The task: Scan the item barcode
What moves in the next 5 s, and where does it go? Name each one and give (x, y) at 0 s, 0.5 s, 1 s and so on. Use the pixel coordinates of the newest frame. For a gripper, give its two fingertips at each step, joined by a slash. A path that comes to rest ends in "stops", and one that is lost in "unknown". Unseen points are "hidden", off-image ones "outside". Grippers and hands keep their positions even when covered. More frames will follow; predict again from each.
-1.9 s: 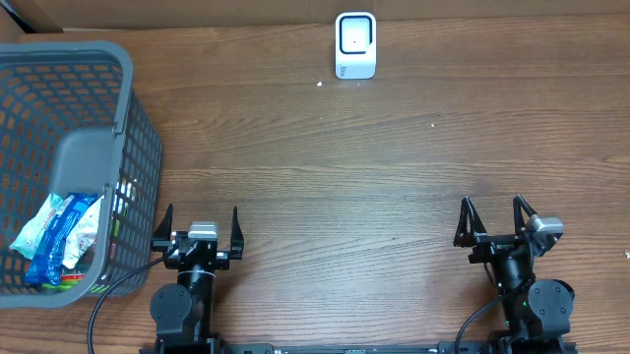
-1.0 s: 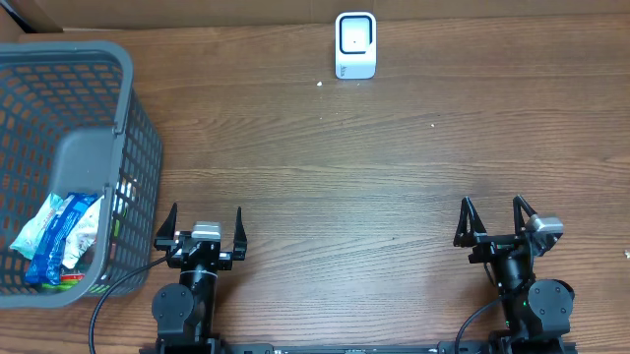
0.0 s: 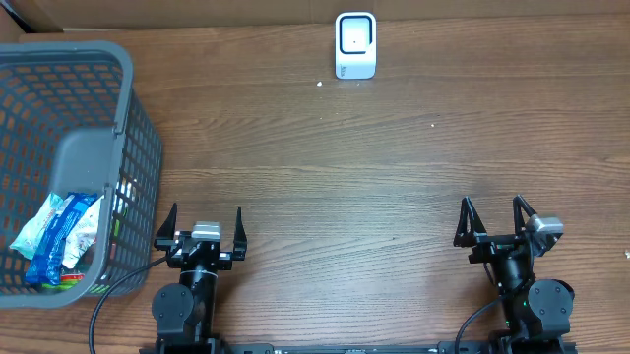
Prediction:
robot's left gripper: (180, 205)/(234, 209) (180, 205)/(234, 209) (180, 205)/(234, 209) (181, 199)/(237, 205) (177, 180)/(239, 193) (172, 112)/(237, 139) (167, 80)/(231, 101) (165, 84)/(226, 95) outside/(42, 126) (30, 219)/(53, 174) (88, 240)/(95, 209)
robot's right gripper: (464, 199)/(513, 197) (464, 199)/(513, 197) (464, 199)/(513, 197) (467, 197)/(516, 193) (494, 196)/(560, 185) (507, 184)/(584, 166) (467, 118)/(530, 96) (438, 114)/(487, 100) (434, 113)/(482, 101) (430, 110)/(476, 101) (430, 111)/(476, 101)

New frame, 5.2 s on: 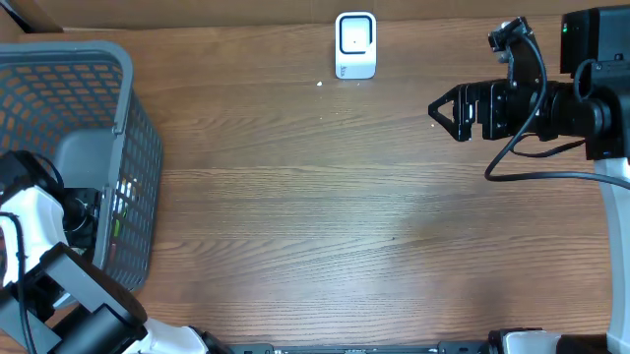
white tube with gold cap: hidden hidden (98, 204) (99, 202) (104, 198) (111, 189) (115, 126) (118, 64) (318, 87) (350, 133) (350, 133)
blue snack bar wrapper: hidden hidden (74, 218) (74, 219) (78, 218) (84, 211) stops
green and red snack bag: (87, 250) (93, 246) (93, 246) (93, 246) (96, 246) stops
robot's left gripper: (96, 238)/(98, 212) (96, 221)/(96, 220) (91, 193)/(91, 193) (83, 185)/(110, 161) (108, 193)/(151, 180) (127, 184)/(132, 183) (72, 123)/(76, 121) (136, 37)/(145, 34) (317, 97)/(321, 98) (371, 158)/(376, 159) (306, 93)/(325, 93)
robot's right gripper: (430, 111)/(476, 101) (430, 111)/(476, 102) (430, 110)/(476, 102) (430, 112)/(476, 104) (430, 111)/(476, 102) (430, 108)/(476, 99) (430, 107)/(476, 98) (430, 107)/(476, 98) (449, 98)/(503, 102) (514, 89)/(568, 116) (470, 80)/(511, 107)

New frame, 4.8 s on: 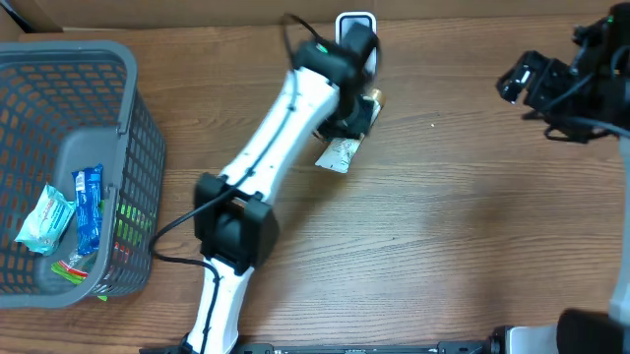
white tube with gold cap: (350, 133) (350, 133) (350, 133) (353, 139) (383, 165) (408, 190) stops
robot's left gripper: (350, 137)/(357, 138) (236, 41)/(294, 39) (157, 33)/(219, 29) (159, 43)/(220, 39) (155, 43)/(217, 39) (155, 43)/(216, 39) (112, 48)/(182, 37) outside/(34, 118) (12, 189)/(47, 160) (69, 217)/(97, 193) (90, 222)/(108, 206)
robot's right gripper: (497, 85)/(545, 112) (409, 74)/(443, 95) (348, 107)/(378, 127) (352, 129)/(366, 137) (387, 165)/(399, 169) (410, 188)/(439, 190) (397, 99)/(434, 101) (409, 74)/(455, 75) stops

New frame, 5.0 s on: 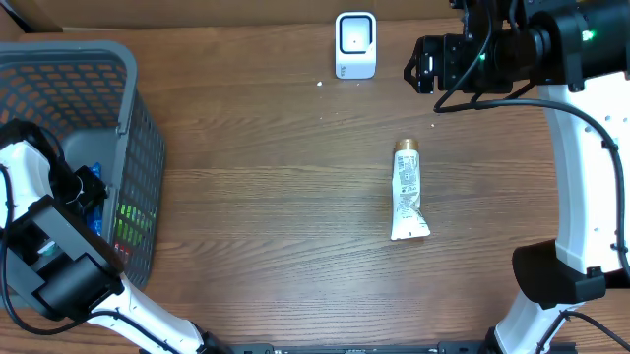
blue snack bar wrapper: (91, 206) (77, 188) (73, 144) (149, 96) (294, 149) (349, 199) (354, 207) stops
green and red snack bag: (100, 246) (100, 246) (100, 246) (100, 246) (100, 246) (100, 246) (100, 246) (100, 246) (94, 243) (86, 240) (79, 236)
robot's left gripper: (90, 222)/(108, 206) (101, 217)/(101, 216) (59, 151)/(60, 151) (144, 96)/(144, 95) (299, 151)/(299, 151) (344, 197)/(354, 194) (332, 130)/(354, 131) (58, 98)/(107, 69) (31, 220)/(61, 182) (90, 264)/(120, 221) (106, 267)/(128, 232)
robot's right gripper: (406, 76)/(456, 77) (408, 76)/(458, 76) (408, 76)/(458, 76) (408, 76)/(458, 76) (459, 58)/(508, 72) (472, 54)/(522, 72) (469, 53)/(524, 73) (463, 54)/(517, 74) (462, 54)/(516, 74) (462, 54)/(516, 75) (458, 64)/(511, 84)

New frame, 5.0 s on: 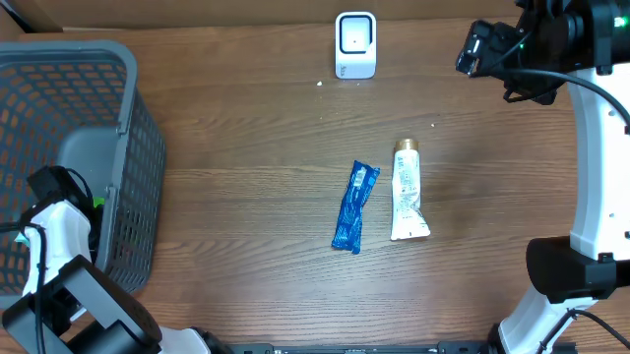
green and red snack bag: (79, 236) (68, 203) (58, 170) (94, 158) (201, 176) (308, 194) (314, 194) stops
robot's left gripper: (106, 267)/(128, 232) (117, 252)/(117, 251) (73, 192)/(73, 191) (111, 123)/(111, 123) (277, 148)/(278, 148) (301, 192)/(329, 195) (253, 117)/(292, 116) (46, 151)/(82, 120) (37, 206)/(61, 177) (47, 234)/(76, 199) (40, 228)/(68, 194)

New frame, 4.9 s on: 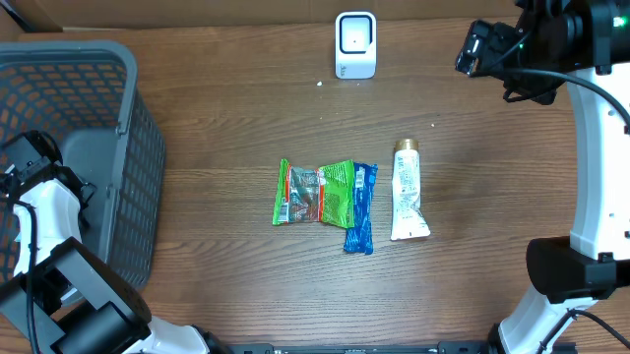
light teal wipes packet: hidden hidden hidden hidden hidden hidden hidden hidden (211, 70) (265, 142) (264, 185)
robot's left gripper: (42, 231)/(70, 198) (49, 228)/(73, 207) (81, 223)/(81, 223) (60, 204)/(90, 187) (27, 213)/(68, 200) (43, 225)/(71, 217) (63, 219)/(64, 218) (80, 83)/(80, 82) (235, 76)/(235, 76) (282, 156)/(282, 156) (257, 190)/(258, 190)

